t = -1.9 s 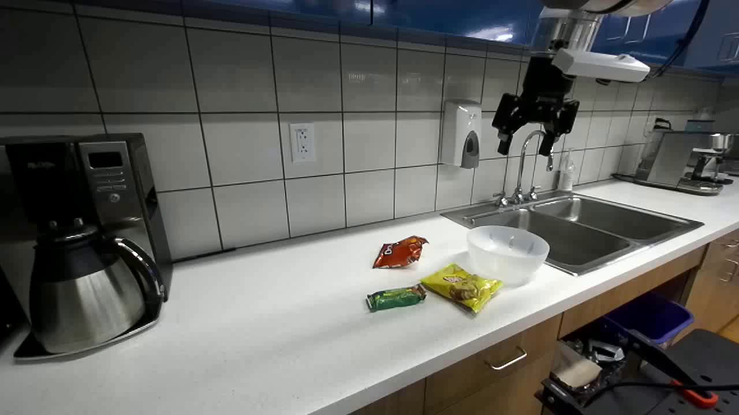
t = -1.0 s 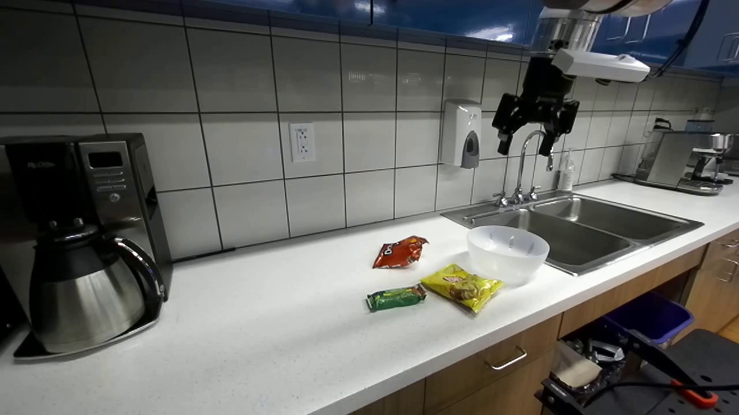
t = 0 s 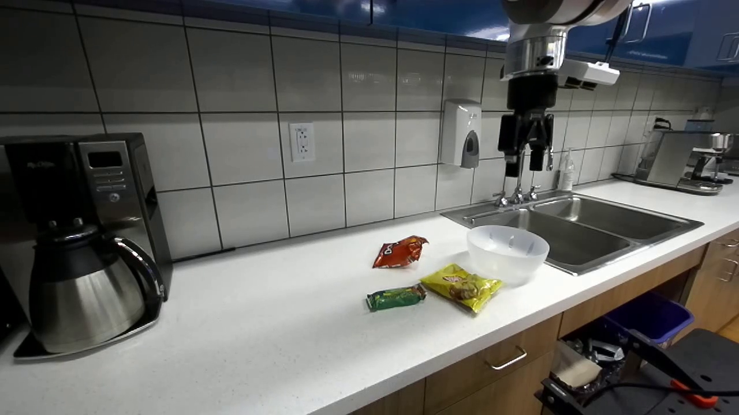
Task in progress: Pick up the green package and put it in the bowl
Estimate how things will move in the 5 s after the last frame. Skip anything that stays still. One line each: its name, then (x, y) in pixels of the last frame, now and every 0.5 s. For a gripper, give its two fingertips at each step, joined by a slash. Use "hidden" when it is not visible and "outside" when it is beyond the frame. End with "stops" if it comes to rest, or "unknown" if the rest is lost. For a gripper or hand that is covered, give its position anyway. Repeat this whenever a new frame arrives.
gripper: (534, 171)/(515, 177) (513, 176)/(509, 188) (480, 188)/(489, 203) (454, 209)/(470, 224) (432, 227)/(450, 241) (412, 240)/(432, 254) (397, 254)/(414, 267) (396, 268)/(413, 281) (399, 278)/(415, 290) (401, 284)/(418, 296) (403, 291)/(419, 302)

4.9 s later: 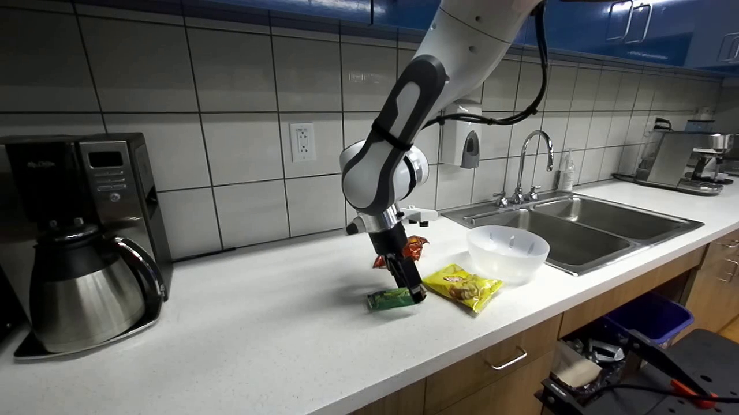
green snack package: (396, 299) (396, 299) (397, 299) (393, 282) (398, 254) (419, 238) (446, 224) (475, 216) (496, 219) (506, 228) (513, 237)
gripper: (403, 289)/(419, 301) (405, 294)/(416, 302) (408, 296)/(414, 301) (403, 281)/(409, 286) (406, 250)/(411, 256) (426, 235)/(430, 242) (460, 223)/(461, 229) (489, 215)/(487, 222) (512, 217)/(508, 223) (518, 230)/(513, 236) (527, 239)/(521, 244)

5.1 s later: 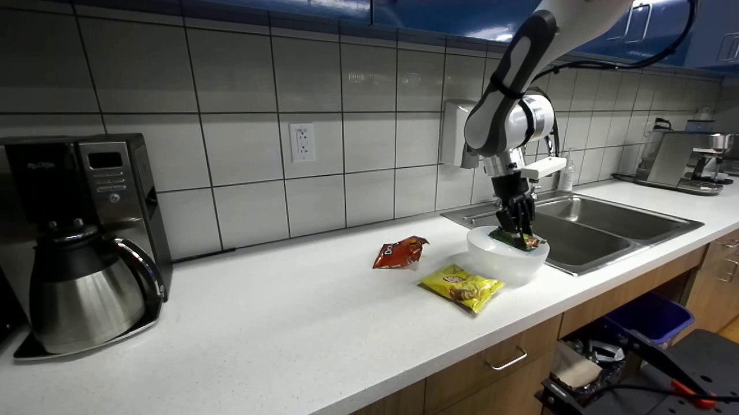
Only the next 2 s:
green snack package: (516, 239) (509, 262) stops
gripper: (529, 241)/(523, 247) (528, 240)/(516, 249) (521, 225)/(505, 236) (509, 220)/(491, 231) (496, 233)/(473, 244)

